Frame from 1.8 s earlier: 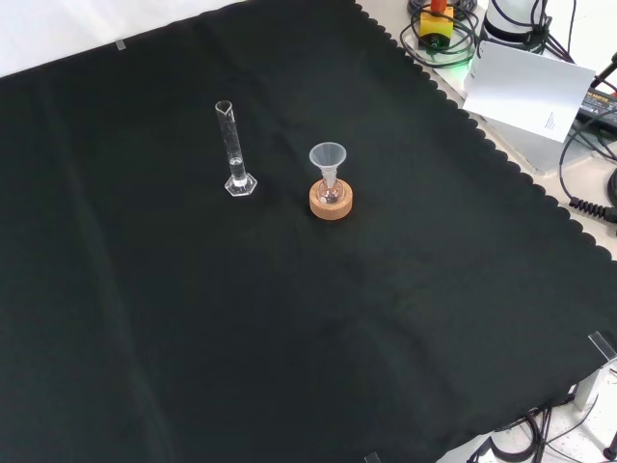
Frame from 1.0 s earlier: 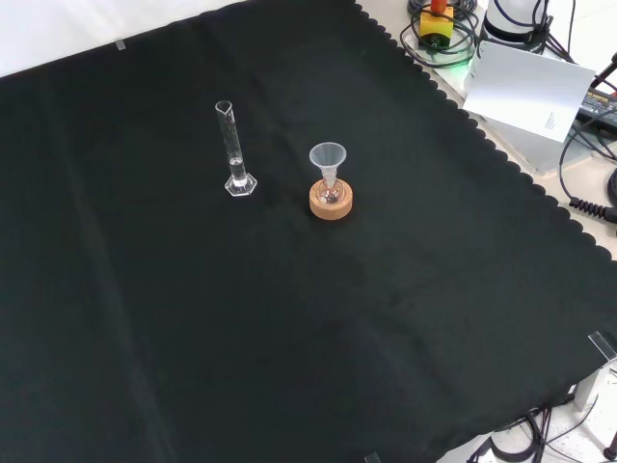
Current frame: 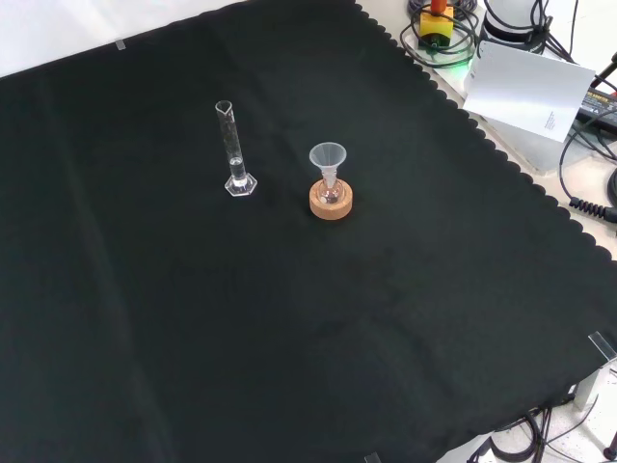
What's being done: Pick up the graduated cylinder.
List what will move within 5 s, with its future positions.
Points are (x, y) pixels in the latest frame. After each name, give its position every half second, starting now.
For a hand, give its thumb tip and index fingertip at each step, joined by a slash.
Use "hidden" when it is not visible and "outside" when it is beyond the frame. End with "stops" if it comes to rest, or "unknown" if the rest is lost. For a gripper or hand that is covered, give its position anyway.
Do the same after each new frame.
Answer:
white and black robot hand: outside outside (224, 23)/(167, 2) (224, 26)/(165, 5) (224, 31)/(163, 11) (245, 85)/(186, 76) (248, 97)/(192, 91) (254, 112)/(199, 109) (260, 130)/(205, 128) (258, 140)/(202, 137) (259, 143)/(201, 141)

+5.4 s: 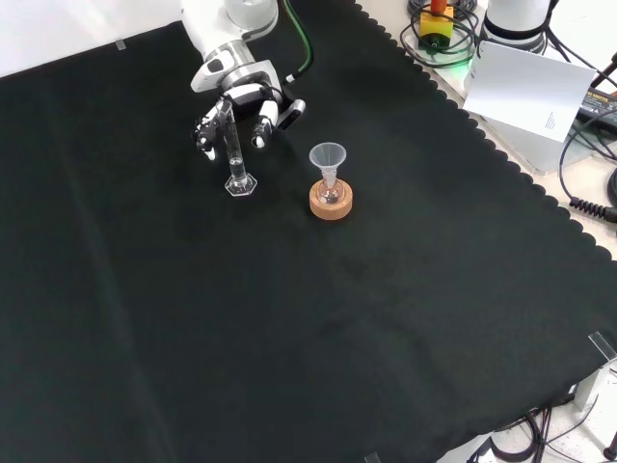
clear graduated cylinder: (233, 150) (233, 150) (233, 150) (233, 150) (233, 150) (233, 150) (233, 150) (231, 149) (228, 143) (228, 132) (249, 111)
white and black robot hand: (259, 145)/(202, 144) (257, 149)/(204, 148) (258, 153)/(208, 154) (253, 154)/(205, 154) (251, 153)/(205, 152) (249, 153)/(205, 152) (246, 154)/(205, 154) (242, 154)/(208, 154) (240, 150)/(210, 151) (241, 140)/(212, 143) (262, 120)/(234, 123)

